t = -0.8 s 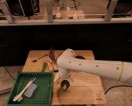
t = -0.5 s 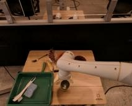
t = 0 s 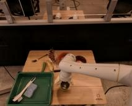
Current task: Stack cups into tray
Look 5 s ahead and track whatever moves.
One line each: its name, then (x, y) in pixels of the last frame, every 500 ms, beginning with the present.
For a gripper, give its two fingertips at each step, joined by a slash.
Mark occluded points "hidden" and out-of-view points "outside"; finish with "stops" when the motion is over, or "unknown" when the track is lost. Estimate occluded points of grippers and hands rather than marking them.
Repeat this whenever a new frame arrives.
small metal cup: (65, 85) (64, 84) (63, 83) (62, 82) (61, 81) (60, 80) (59, 78) (58, 77) (57, 76) (56, 75) (55, 75)
robot's right gripper: (70, 85)/(55, 85) (70, 86)/(56, 86) (67, 87)/(61, 87) (65, 86)/(64, 86) (66, 84)/(65, 84) (66, 81)/(64, 81) (64, 79)/(62, 79) (60, 78)/(59, 78) (56, 77)/(55, 77) (57, 76)/(55, 76) (55, 75)/(52, 75)

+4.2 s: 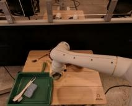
small metal cup: (57, 76) (56, 75) (55, 75) (54, 75) (53, 74) (53, 74) (52, 74) (51, 73) (50, 73) (49, 73) (48, 72)
robot's right gripper: (56, 76)/(55, 76) (56, 75)/(54, 76) (56, 75)/(53, 75) (53, 73)/(51, 74) (51, 73)/(50, 73) (51, 73)/(50, 73) (49, 73)/(48, 73) (49, 73)/(48, 73) (49, 72)/(47, 72) (50, 72)/(48, 72) (48, 72)/(47, 72)

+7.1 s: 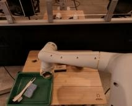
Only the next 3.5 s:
small metal cup: (47, 75) (44, 80) (41, 84) (41, 84) (40, 84) (40, 83) (39, 83) (39, 83)
robot's right gripper: (47, 75)/(46, 75) (42, 82)/(41, 82) (41, 84)/(40, 84) (40, 84)/(39, 85) (39, 84)/(38, 84) (43, 83)/(34, 85) (46, 81)/(30, 86) (45, 82)/(29, 86)

